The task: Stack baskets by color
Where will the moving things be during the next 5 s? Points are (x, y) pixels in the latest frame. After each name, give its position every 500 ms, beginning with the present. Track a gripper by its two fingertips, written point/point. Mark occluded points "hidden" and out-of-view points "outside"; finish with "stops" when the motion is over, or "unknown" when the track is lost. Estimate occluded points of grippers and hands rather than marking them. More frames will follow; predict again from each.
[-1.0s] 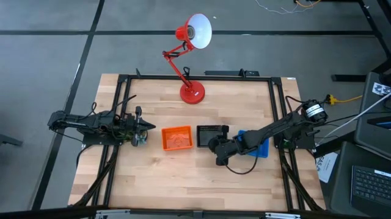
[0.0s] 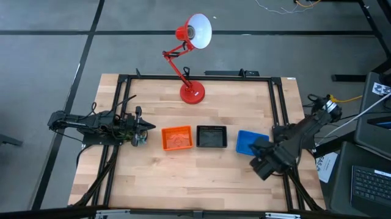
robot's right gripper: (263, 154)/(265, 151) (277, 157)/(280, 155) (267, 151)/(271, 150) (267, 148)/(270, 146) (256, 168)/(260, 166) (258, 161)/(261, 160) (261, 155)/(264, 154) (255, 171)/(259, 169) (234, 169)/(235, 165) (222, 174)/(222, 169) (208, 164)/(206, 161)

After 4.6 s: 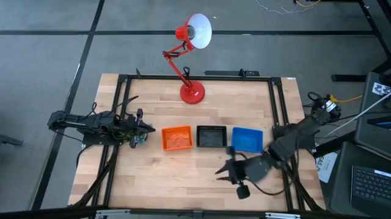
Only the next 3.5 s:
robot's right gripper: (217, 178)/(216, 173) (212, 159)/(210, 155) (245, 142)/(243, 139) (251, 139)/(250, 135) stops

